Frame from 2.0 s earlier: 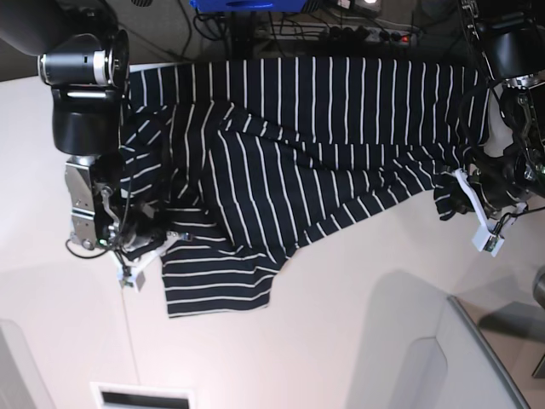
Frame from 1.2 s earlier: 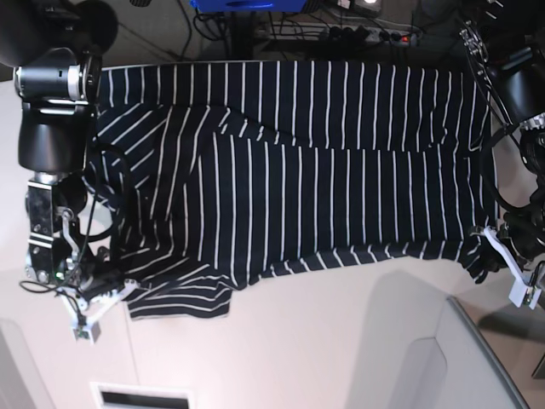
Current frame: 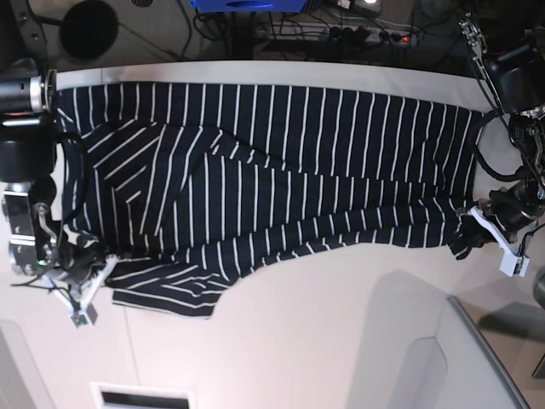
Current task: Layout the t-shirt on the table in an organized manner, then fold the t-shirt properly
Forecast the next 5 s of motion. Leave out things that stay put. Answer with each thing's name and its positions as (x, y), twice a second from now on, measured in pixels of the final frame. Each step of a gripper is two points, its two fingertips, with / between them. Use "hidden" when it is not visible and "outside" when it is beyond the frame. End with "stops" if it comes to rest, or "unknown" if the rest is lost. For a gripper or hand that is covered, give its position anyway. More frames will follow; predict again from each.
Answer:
navy white-striped t-shirt: (254, 181) (254, 171) (254, 166) (254, 164) (253, 164) (254, 164) stops
robot's left gripper: (468, 242)/(467, 242) (473, 223)/(472, 223) (450, 191)/(449, 191) (455, 187)/(454, 187) (454, 190)/(453, 189) (453, 188)/(452, 187) (453, 182)/(452, 182) (454, 183)/(452, 183) stops
robot's right gripper: (116, 285)/(115, 285) (109, 253)/(108, 253) (127, 222)/(127, 222) (115, 205)/(108, 206) (71, 221)/(65, 220) (107, 207)/(107, 207) (112, 228)/(112, 228) (101, 242)/(101, 242) (82, 259)/(82, 259) (88, 269)/(88, 269) (106, 225)/(106, 225)

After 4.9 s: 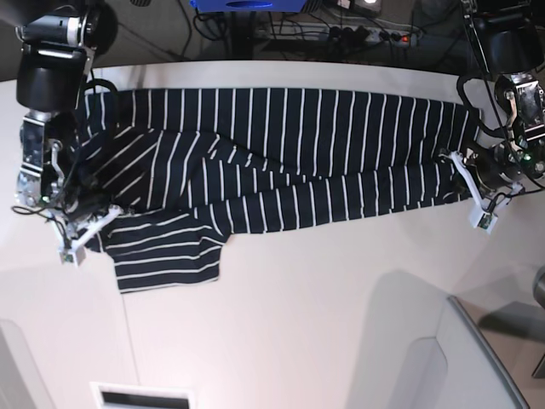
navy white-striped t-shirt: (254, 169) (253, 169) (253, 170) (253, 170) (253, 170) (253, 170) (253, 170) (253, 163) (255, 160) (257, 158) (259, 156)
robot's right gripper: (113, 227)/(113, 227) (96, 239)/(96, 239) (126, 279)/(104, 275) (122, 271)/(100, 267) (125, 266)/(103, 262) (117, 264)/(116, 264) (118, 279)/(118, 279) (101, 257)/(101, 257) (105, 223)/(104, 223) (113, 177)/(112, 177) (110, 173)/(109, 173)

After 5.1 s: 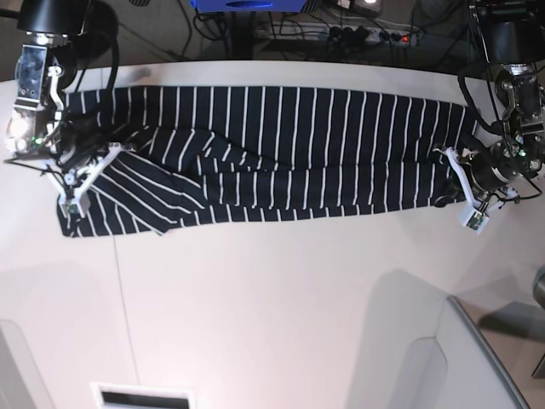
robot's left gripper: (449, 191)/(448, 190) (452, 173)/(451, 172) (465, 171)/(451, 161) (486, 206)/(459, 196) (453, 156)/(453, 156) (445, 145)/(445, 145) (531, 170)/(531, 170) (518, 136)/(496, 155) (482, 142)/(458, 160) (459, 155)/(439, 168) (469, 162)/(468, 163)
robot's right gripper: (111, 169)/(110, 169) (126, 166)/(104, 166) (120, 190)/(97, 190) (121, 194)/(98, 194) (121, 195)/(98, 195) (122, 192)/(99, 191) stops

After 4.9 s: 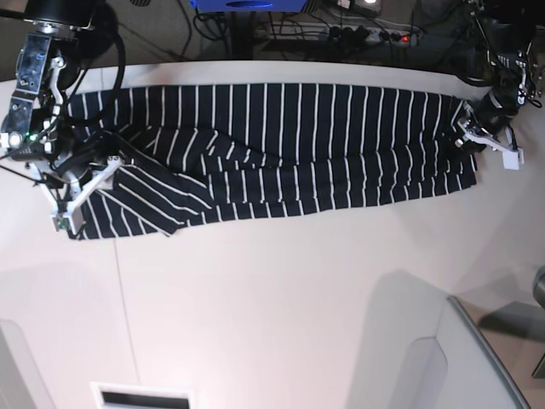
navy white-striped t-shirt: (264, 153) (278, 160) stops
robot's left gripper: (454, 156)/(452, 157) (471, 203)/(468, 203) (358, 190)/(355, 189) (339, 187)/(336, 186) (358, 200)/(319, 180) (387, 189)/(375, 183) (421, 172)/(421, 172) (419, 154)/(419, 154) (424, 174)/(424, 174) (476, 175)/(476, 174) (490, 167)/(490, 167)
robot's right gripper: (121, 191)/(98, 190) (121, 191)/(98, 190) (120, 191)/(97, 190) (120, 191)/(97, 190) (121, 193)/(98, 192) (122, 202)/(98, 202) (301, 195)/(301, 196) (332, 200)/(332, 200) (309, 200)/(309, 200) (168, 212)/(138, 208) (148, 170)/(125, 164)

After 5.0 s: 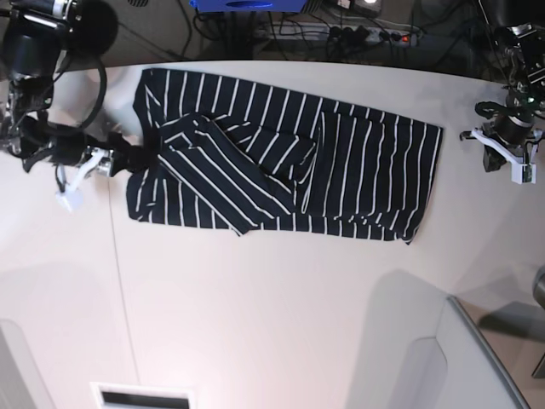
navy white-striped t-shirt: (275, 162) (275, 162) (275, 162) (271, 163) (221, 181) (220, 186) (232, 186) (241, 185) (247, 184) (258, 182) (264, 180)
robot's left gripper: (490, 167)/(490, 167) (466, 186)/(466, 186) (426, 181)/(425, 181) (412, 180)/(412, 180) (335, 194)/(335, 194) (291, 194)/(291, 194) (289, 193)/(289, 193) (289, 193)/(289, 193) (295, 199)/(295, 199) (368, 192)/(368, 192) (413, 173)/(413, 173)
robot's right gripper: (148, 170)/(125, 164) (198, 162)/(175, 160) (213, 160)/(190, 158) (200, 162)/(199, 161) (163, 195)/(161, 194) (201, 212)/(199, 211) (234, 223)/(231, 222) (259, 203)/(257, 203) (292, 210)/(262, 200) (305, 202)/(274, 193) (320, 202)/(287, 194)

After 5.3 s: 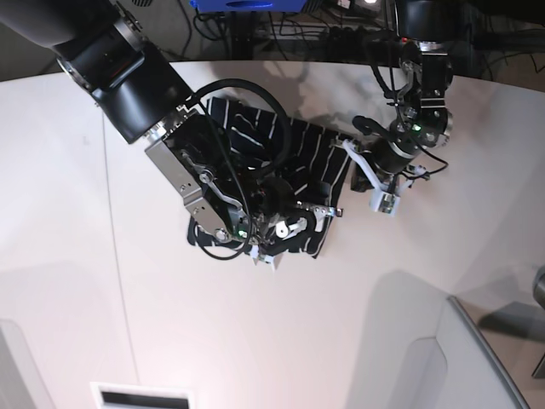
navy white-striped t-shirt: (264, 180) (271, 179) (273, 180) (275, 181) (277, 182) (279, 181) (279, 181) (277, 182) (269, 198) (257, 215) (249, 212)
robot's left gripper: (356, 186)/(356, 186) (343, 176)/(343, 176) (343, 176)/(343, 176) (349, 179)/(349, 179) (401, 191)/(401, 191) (363, 205)/(362, 204) (329, 161)/(328, 161) (324, 128)/(324, 127) (330, 178)/(330, 178) (329, 237)/(329, 237) (310, 263)/(310, 263)
robot's right gripper: (318, 201)/(286, 193) (334, 198)/(300, 195) (351, 213)/(316, 212) (387, 223)/(351, 221) (273, 230)/(271, 230) (229, 203)/(229, 203) (220, 250)/(220, 250) (243, 244)/(243, 244) (196, 235)/(195, 235) (179, 205)/(179, 205) (173, 189)/(173, 189)

